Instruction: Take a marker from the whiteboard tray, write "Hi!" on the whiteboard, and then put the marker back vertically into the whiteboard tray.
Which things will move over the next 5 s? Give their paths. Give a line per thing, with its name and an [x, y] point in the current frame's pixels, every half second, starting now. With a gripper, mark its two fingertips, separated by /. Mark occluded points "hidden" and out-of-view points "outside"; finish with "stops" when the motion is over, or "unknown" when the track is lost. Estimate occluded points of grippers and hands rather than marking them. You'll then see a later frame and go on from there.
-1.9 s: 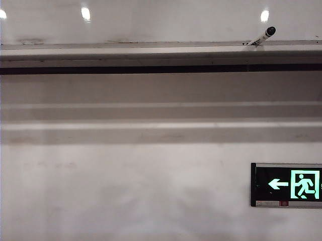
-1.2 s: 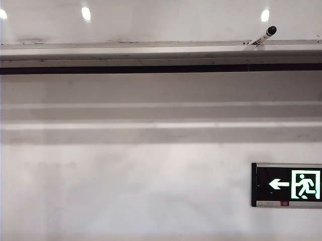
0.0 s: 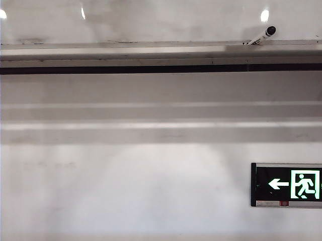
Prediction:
robot's right gripper: outside [235, 16]/[269, 24] [242, 39]/[272, 44] [252, 44]/[261, 45] [250, 43]/[263, 45] [244, 40]/[261, 43] [250, 41]/[256, 42] outside outside outside outside

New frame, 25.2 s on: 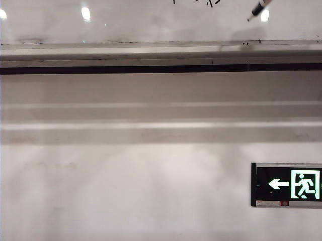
white marker with black ends: [266, 2] [266, 27] [259, 36] [254, 41] stops
robot's right gripper: outside [258, 26]/[265, 26] [251, 38]/[257, 38] [248, 43]/[254, 43] [239, 40]/[257, 42] [237, 27]/[254, 30] outside outside outside outside outside

